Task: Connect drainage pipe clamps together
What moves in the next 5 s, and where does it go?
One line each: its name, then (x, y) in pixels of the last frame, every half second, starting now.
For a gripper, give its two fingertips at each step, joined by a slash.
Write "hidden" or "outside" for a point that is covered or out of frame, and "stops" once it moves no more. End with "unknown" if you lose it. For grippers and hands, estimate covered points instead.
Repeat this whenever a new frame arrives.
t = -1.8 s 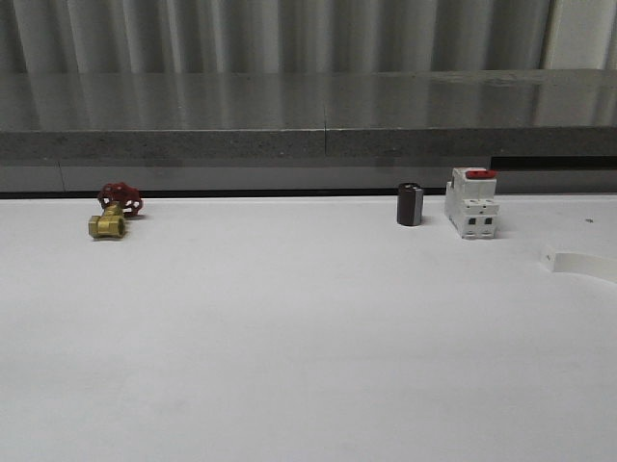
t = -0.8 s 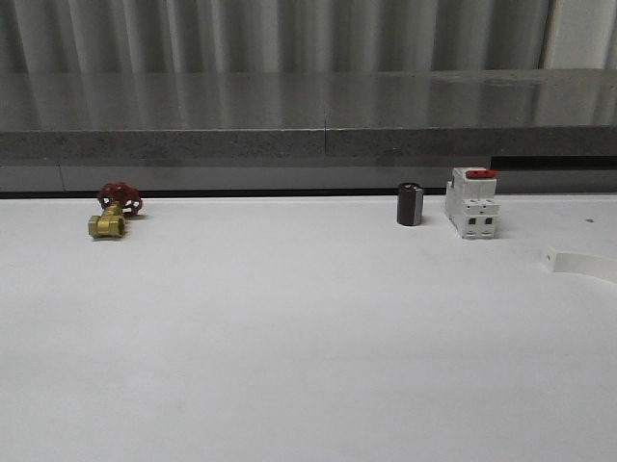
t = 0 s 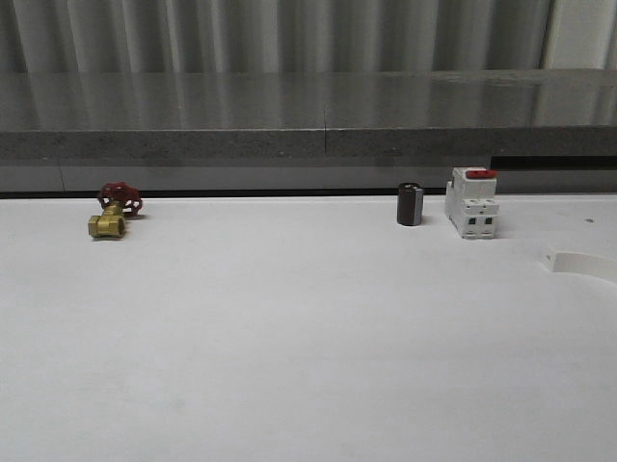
white half-ring pipe clamp: hidden hidden hidden hidden hidden (27, 233) (163, 255) (270, 294) (276, 293) (270, 316) (270, 316)
robot's left gripper: outside outside outside outside outside outside (106, 258)/(124, 258) (222, 296)/(239, 297) (230, 297)/(252, 298) (212, 271)/(277, 274) (164, 111)/(165, 111)

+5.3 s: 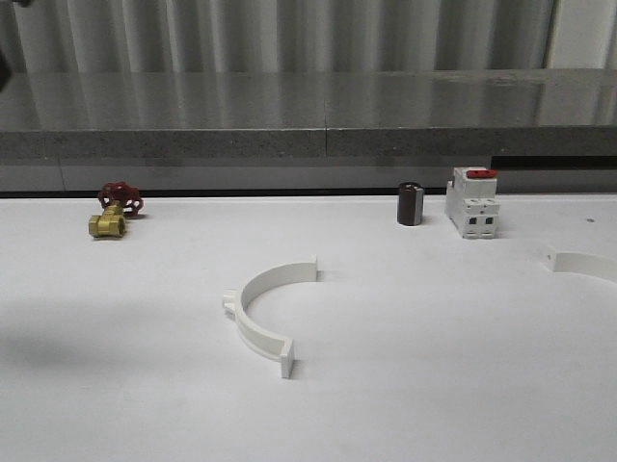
white half-ring pipe clamp: (615, 300) (615, 300) (615, 300) (615, 300) (615, 300) (615, 300) (615, 300) (615, 300) (615, 300) (601, 281) (530, 269)
robot's left gripper: (6, 93)/(6, 93) outside stops
robot's right gripper: outside outside outside outside outside outside outside outside outside outside (563, 273)/(589, 275)

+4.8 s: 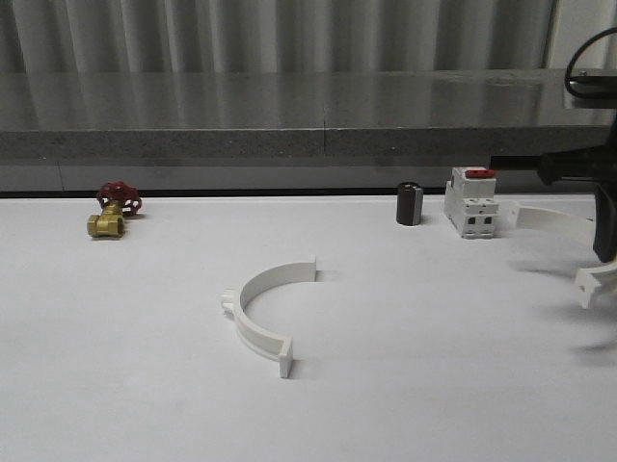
white half-ring pipe clamp: (577, 254) (458, 292) (406, 299) (375, 308) (355, 310) (353, 320) stops
robot's right gripper: (609, 262)/outside (490, 293)/(518, 295) (429, 312)/(455, 314) (399, 312)/(424, 315) (388, 315)/(412, 320) (378, 322)/(410, 328) (343, 289)/(423, 304) (389, 214)/(433, 210) (556, 172)/(556, 172) outside outside

